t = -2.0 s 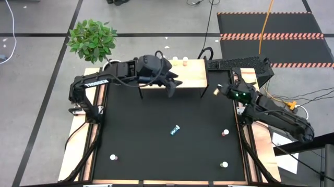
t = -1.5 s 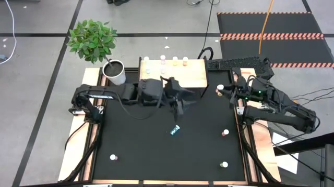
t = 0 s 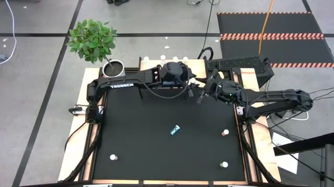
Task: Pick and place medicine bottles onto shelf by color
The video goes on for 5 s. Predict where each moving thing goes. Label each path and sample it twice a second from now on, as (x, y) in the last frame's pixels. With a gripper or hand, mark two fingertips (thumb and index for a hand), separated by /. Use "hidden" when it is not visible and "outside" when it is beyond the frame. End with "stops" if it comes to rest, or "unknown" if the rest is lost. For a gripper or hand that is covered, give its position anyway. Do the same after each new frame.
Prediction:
yellow medicine bottle with white cap: (193, 84) (194, 81) (193, 80) (190, 77) (187, 75) (185, 73) hidden hidden (175, 68) stops
left gripper: (197, 76)/(200, 85) (196, 75)/(199, 81) (196, 73)/(198, 79) (193, 72)/(195, 77) (190, 70)/(192, 75) (187, 68)/(189, 73) (182, 66)/(184, 70) (177, 64)/(179, 68) (176, 64)/(178, 68) (176, 64)/(179, 68) (175, 59)/(180, 66)
right gripper: (192, 86)/(195, 78) (194, 82)/(196, 76) (193, 81)/(196, 75) (194, 83)/(197, 77) (194, 86)/(198, 78) (195, 87)/(199, 79) (197, 86)/(201, 78) (198, 84)/(204, 76) (198, 83)/(204, 76) (198, 83)/(204, 76) (197, 88)/(201, 80)

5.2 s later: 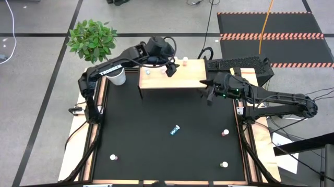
salmon-pink medicine bottle with white cap: (225, 132) (225, 132) (225, 132) (225, 132) hidden (225, 132) (225, 132) (225, 132) (225, 132) (222, 133) (210, 131)
left gripper: (175, 58)/(180, 65) (167, 86)/(168, 95) (159, 114)/(157, 124) (156, 135)/(152, 145) (172, 122)/(172, 135) (184, 125)/(187, 137) stops
right gripper: (197, 90)/(199, 82) (195, 105)/(196, 97) (192, 119)/(192, 113) (195, 132)/(193, 127) (215, 141)/(213, 133) (226, 141)/(228, 131) (227, 142)/(229, 131) (226, 142)/(227, 131) (224, 140)/(227, 130) (220, 138)/(223, 130) (208, 135)/(210, 129)

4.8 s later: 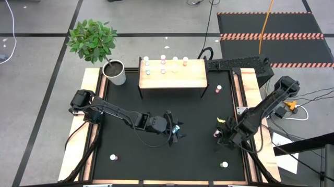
salmon-pink medicine bottle with white cap: (217, 133) (199, 126) (192, 128) (190, 124) (190, 114) (191, 100) (192, 93) stops
left gripper: (184, 124)/(187, 135) (185, 124)/(188, 135) (189, 122)/(189, 132) (190, 120)/(188, 128) (190, 110)/(187, 116) (191, 97)/(189, 102) (193, 91)/(191, 96) (193, 91)/(192, 96) (194, 91)/(192, 96) (194, 90)/(193, 95) (190, 84)/(189, 96)
right gripper: (215, 138)/(218, 131) (198, 130)/(199, 124) (191, 131)/(191, 125) (190, 127)/(189, 120) (190, 116)/(189, 109) (195, 106)/(195, 97) (197, 101)/(197, 92) (194, 100)/(194, 92) (191, 99)/(191, 91) stops

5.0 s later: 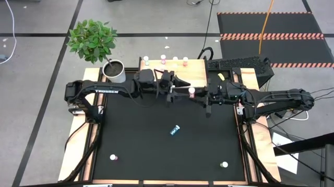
salmon-pink medicine bottle with white cap: (192, 93) (190, 94) (190, 94) (190, 93) (191, 92) (191, 92) (190, 86) (186, 73) (186, 66) stops
left gripper: (190, 84)/(189, 96) (190, 84)/(189, 95) (194, 86)/(193, 96) (194, 87)/(194, 95) (194, 87)/(193, 93) (194, 87)/(193, 94) (192, 82)/(193, 88) (189, 67)/(190, 73) (189, 62)/(191, 67) stops
right gripper: (189, 99)/(190, 94) (189, 99)/(190, 94) (189, 99)/(190, 94) (189, 98)/(190, 93) (189, 97)/(191, 93) (189, 97)/(191, 92) (192, 97)/(194, 91) (197, 97)/(200, 90) (199, 97)/(203, 88) stops

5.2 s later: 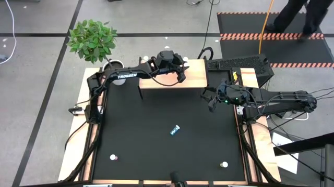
left gripper: (187, 62)/(189, 67) (187, 60)/(189, 65) (188, 62)/(190, 67) (188, 63)/(190, 68) (188, 64)/(190, 68) (188, 64)/(190, 69) (188, 63)/(190, 69) (187, 61)/(190, 68) (178, 55)/(182, 63) (167, 53)/(170, 60) (161, 54)/(164, 61)
right gripper: (200, 96)/(204, 88) (200, 96)/(204, 88) (200, 96)/(204, 87) (200, 96)/(204, 87) (200, 96)/(204, 87) (200, 96)/(204, 87) (200, 96)/(204, 87) (200, 96)/(204, 88) (193, 91)/(197, 83) (186, 82)/(189, 76) (184, 77)/(188, 72)
human hand: outside (175, 186)/(173, 182) (176, 186)/(173, 183) (176, 186)/(173, 183) (175, 186)/(173, 182) (175, 186)/(173, 182) (175, 186)/(173, 182) outside outside outside (140, 186)/(137, 183)

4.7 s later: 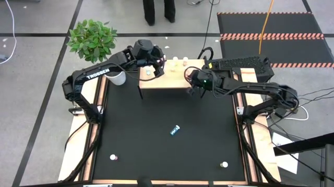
left gripper: (164, 54)/(166, 61) (159, 54)/(162, 61) (160, 55)/(162, 62) (168, 56)/(170, 63) (170, 57)/(173, 63) (172, 57)/(176, 64) (174, 62)/(178, 68) (173, 63)/(176, 68) stops
right gripper: (184, 79)/(188, 74) (184, 76)/(188, 70) (185, 72)/(188, 67) (192, 66)/(199, 60) (191, 63)/(200, 58) (191, 59)/(200, 56) stops
human hand: outside (140, 186)/(137, 183) (142, 186)/(139, 184) (153, 186)/(149, 181) (155, 186)/(151, 178) (158, 185)/(154, 175) (160, 185)/(157, 175) (159, 185)/(155, 176) (159, 186)/(156, 177) (161, 186)/(157, 179) (162, 186)/(159, 180)

